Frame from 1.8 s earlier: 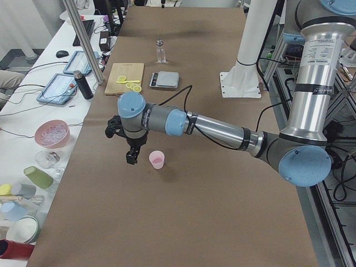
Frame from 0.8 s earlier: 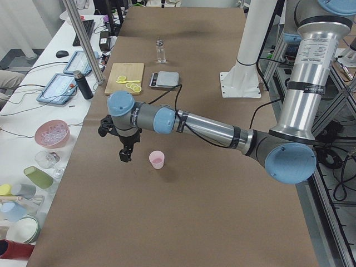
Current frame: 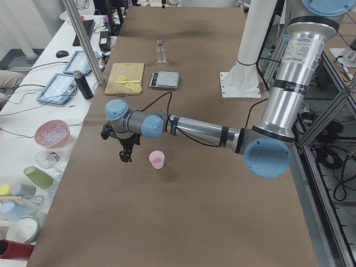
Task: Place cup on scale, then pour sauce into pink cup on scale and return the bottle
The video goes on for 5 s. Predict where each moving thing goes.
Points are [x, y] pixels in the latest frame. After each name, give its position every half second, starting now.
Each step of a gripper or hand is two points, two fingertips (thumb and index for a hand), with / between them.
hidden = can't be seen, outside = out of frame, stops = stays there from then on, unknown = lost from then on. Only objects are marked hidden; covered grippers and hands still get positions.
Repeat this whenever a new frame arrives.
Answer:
pink plastic cup: [157, 160] [157, 160] [157, 160] [157, 160] [157, 160] [158, 160] [158, 160] [156, 145] [152, 126] [159, 106] [165, 86]
robot's left gripper: [130, 161]/[138, 146] [131, 167]/[139, 151] [137, 171]/[145, 156] [143, 169]/[151, 154] [147, 171]/[155, 156] [149, 171]/[156, 157] [151, 168]/[155, 161] [152, 162]/[153, 161] [148, 131]/[148, 130] [153, 100]/[153, 99] [165, 84]/[165, 84]

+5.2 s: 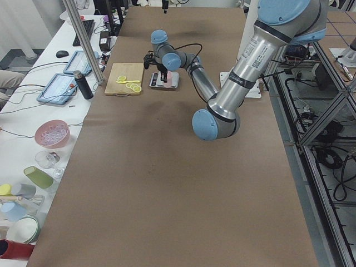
robot's left gripper: [168, 80]/[168, 79] [166, 74]/[166, 74] [164, 74]/[164, 74] [165, 74]/[165, 74] [166, 74]/[166, 73] [165, 75]/[165, 74] [165, 75]/[165, 75] [165, 77]/[166, 71] [164, 77]/[165, 69] [162, 75]/[163, 65] [153, 82]/[155, 72]
robot's right gripper: [167, 18]/[165, 14] [168, 24]/[163, 21] [165, 29]/[160, 26] [165, 36]/[159, 33] [165, 39]/[158, 35] [165, 41]/[158, 37] [166, 42]/[159, 39] [167, 43]/[160, 39] [168, 45]/[161, 41] [170, 47]/[162, 43] [171, 51]/[163, 47]

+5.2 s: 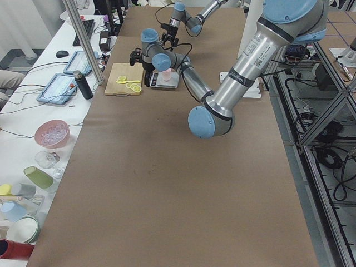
human hand on the left: outside outside outside outside outside outside outside outside [339, 207]/[332, 210] [322, 164]/[316, 167] [306, 124]/[301, 127]
robot's left gripper: [148, 87]/[151, 76] [140, 96]/[145, 86] [135, 102]/[141, 91] [135, 106]/[141, 95] [135, 107]/[141, 96] [134, 107]/[141, 96] [134, 107]/[141, 96] [134, 107]/[141, 96] [133, 115]/[140, 104] [130, 126]/[138, 115] [133, 147]/[141, 134]
robot's right gripper: [171, 52]/[164, 48] [170, 53]/[163, 49] [169, 53]/[161, 49] [168, 53]/[161, 48] [168, 54]/[160, 50] [167, 55]/[160, 51] [166, 56]/[159, 51] [164, 56]/[159, 53] stops

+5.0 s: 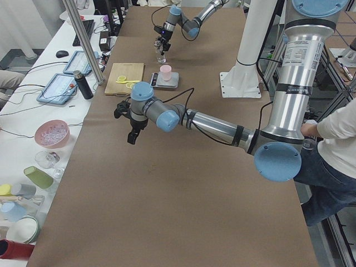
robot's left gripper: [133, 146]/[141, 132] [131, 161]/[139, 146] [129, 172]/[136, 155] [130, 175]/[137, 158] [131, 183]/[138, 165] [132, 186]/[138, 168] [134, 191]/[140, 172] [133, 191]/[138, 171] stops
robot's right gripper: [162, 56]/[158, 52] [163, 52]/[158, 47] [164, 51]/[160, 46] [166, 50]/[161, 44] [166, 51]/[161, 45] [163, 54]/[158, 47] stops

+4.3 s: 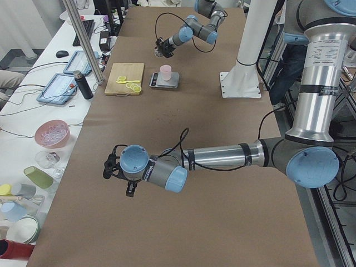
clear glass sauce bottle: [159, 51] [158, 50] [158, 49] [157, 48] [157, 48] [158, 47] [158, 47] [157, 46] stops
robot's right gripper: [161, 56]/[156, 49] [161, 55]/[156, 48] [159, 53]/[154, 46] [159, 52]/[154, 45] [159, 52]/[155, 45] [159, 52]/[155, 45] [160, 51]/[155, 44] [159, 50]/[155, 43] stops

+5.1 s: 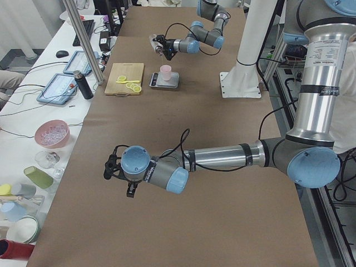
clear glass sauce bottle: [156, 45] [151, 43] [146, 42] [146, 37] [148, 32] [150, 32] [152, 32] [154, 35] [155, 38] stops
robot's left gripper: [132, 190]/[137, 170] [132, 189]/[137, 169] [129, 186]/[136, 166] [126, 184]/[133, 163] [124, 177]/[131, 157] stops
robot's right gripper: [158, 48]/[154, 41] [155, 51]/[150, 43] [149, 50]/[145, 42] [148, 41]/[144, 36] [149, 38]/[147, 33] [151, 37]/[149, 33] [155, 36]/[153, 32] [157, 38]/[155, 34] [156, 42]/[153, 39] stops

